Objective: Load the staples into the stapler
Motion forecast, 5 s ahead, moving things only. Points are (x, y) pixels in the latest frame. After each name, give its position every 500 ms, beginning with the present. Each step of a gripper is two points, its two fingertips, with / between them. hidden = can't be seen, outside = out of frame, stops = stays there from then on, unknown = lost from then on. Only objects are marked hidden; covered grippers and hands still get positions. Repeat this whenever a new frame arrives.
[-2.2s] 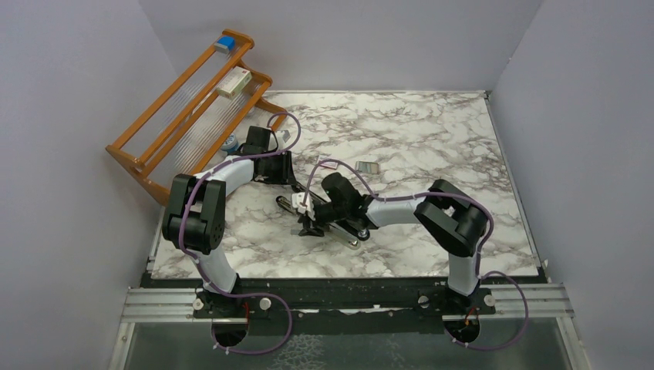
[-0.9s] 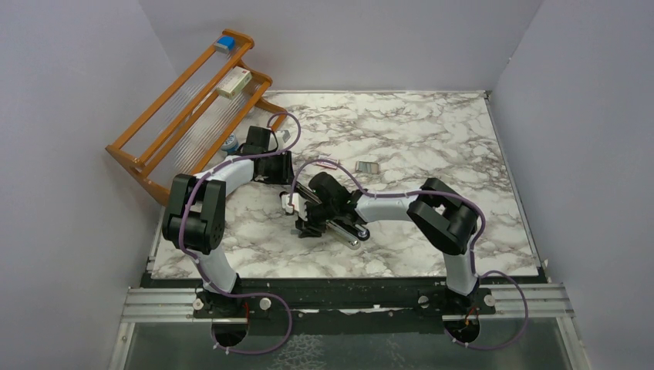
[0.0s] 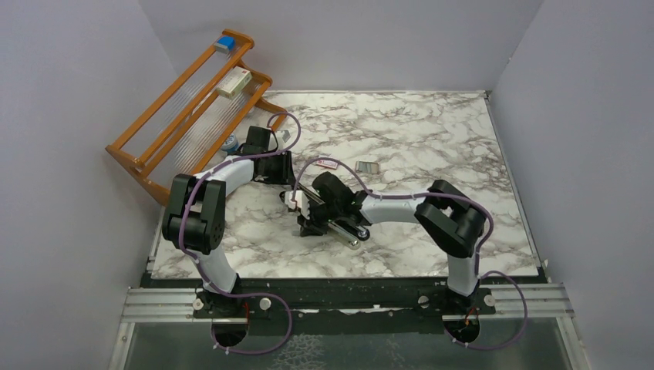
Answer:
small staple strip: (297, 232) (327, 215) (340, 212) stops
robot's right gripper: (300, 235)/(300, 232) (323, 215)/(324, 212) (343, 211)/(344, 209) (346, 215)/(348, 214) stops

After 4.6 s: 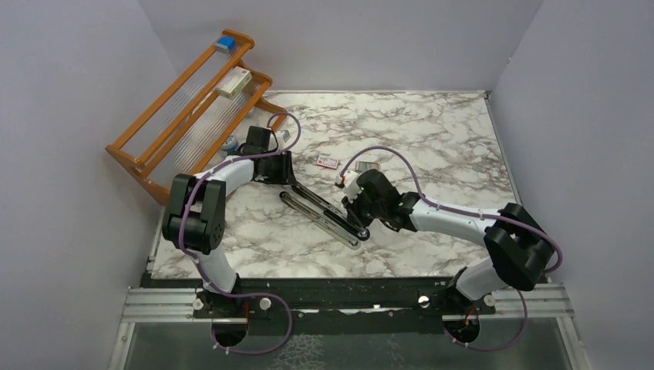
robot's left gripper: (287, 182)/(295, 182) (287, 182)/(295, 182) (287, 182)/(295, 182) (287, 182)/(295, 182) (287, 182)/(295, 182) (287, 182)/(295, 182) (287, 182)/(295, 182) (287, 182)/(295, 182) (287, 182)/(295, 182) (285, 176)/(296, 176) (283, 162)/(297, 162)
robot's right gripper: (348, 218)/(350, 217) (349, 219)/(350, 218) (349, 220)/(350, 218) (350, 224)/(353, 220) (347, 211)/(351, 207) (344, 212)/(348, 208) (343, 213)/(348, 209) (350, 219)/(354, 214) (353, 214)/(358, 208) (349, 221)/(357, 208) (342, 237)/(347, 223)

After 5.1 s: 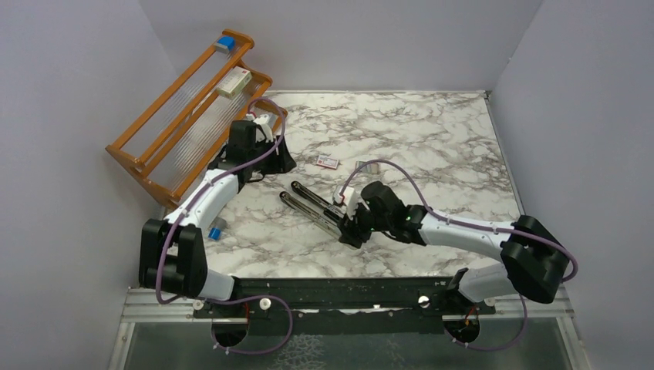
robot's left gripper: (281, 164)/(295, 163) (276, 174)/(291, 173) (275, 176)/(290, 174) (275, 180)/(289, 178) (273, 184)/(290, 180) (275, 202)/(292, 193) (278, 212)/(292, 199) (279, 209)/(292, 196) (279, 209)/(292, 196) (282, 207)/(293, 193) (285, 204)/(292, 188)
robot's right gripper: (340, 239)/(346, 226) (340, 237)/(346, 227) (346, 244)/(350, 237) (348, 239)/(350, 235) (349, 241)/(351, 238) (337, 230)/(338, 227) (329, 227)/(330, 224) stops

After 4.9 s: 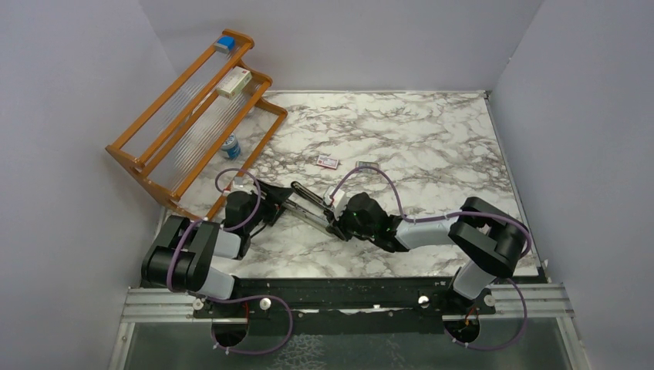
robot's left gripper: (285, 204)/(293, 189) (281, 198)/(286, 183) (281, 196)/(283, 180) (273, 183)/(285, 173) (281, 186)/(295, 178) (289, 186)/(304, 180) (292, 187)/(307, 181) (292, 189)/(307, 182) (289, 189)/(306, 181) (287, 189)/(307, 181) (283, 190)/(303, 181)
robot's right gripper: (326, 228)/(328, 225) (326, 228)/(328, 225) (326, 228)/(328, 225) (326, 228)/(327, 225) (325, 228)/(326, 225) (324, 227)/(325, 225) (324, 227)/(325, 225) (324, 230)/(328, 224) (327, 224)/(331, 217) (337, 223)/(343, 215) (354, 226)/(361, 219)

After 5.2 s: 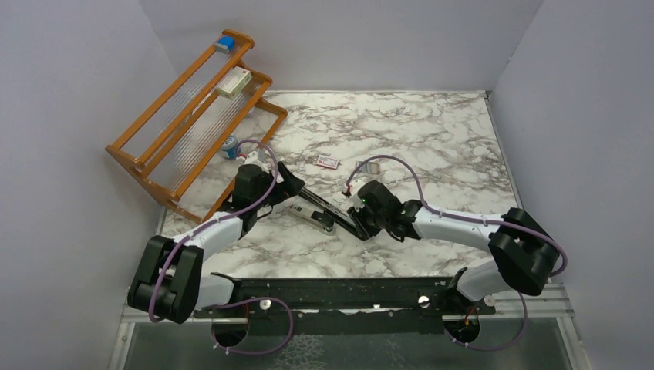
black stapler: (331, 212) (327, 201) (315, 191) (310, 186) (309, 185) (309, 184) (311, 185) (316, 189) (321, 192) stops
robot's left gripper: (283, 190)/(303, 182) (283, 192)/(302, 183) (292, 183)/(309, 172) (298, 183)/(311, 170) (300, 181)/(306, 165) (298, 175)/(302, 159) (290, 168)/(294, 152) (289, 158)/(296, 145) (294, 154)/(302, 142) (298, 157)/(307, 146) (295, 163)/(312, 156)
robot's right gripper: (358, 228)/(363, 223) (353, 222)/(355, 219) (335, 204)/(337, 201) (332, 201)/(334, 199) (332, 201)/(334, 199) (332, 202)/(334, 199) (333, 203)/(335, 200) (333, 203)/(335, 200) (333, 203)/(335, 200) (335, 209)/(344, 197) (338, 197)/(342, 192)

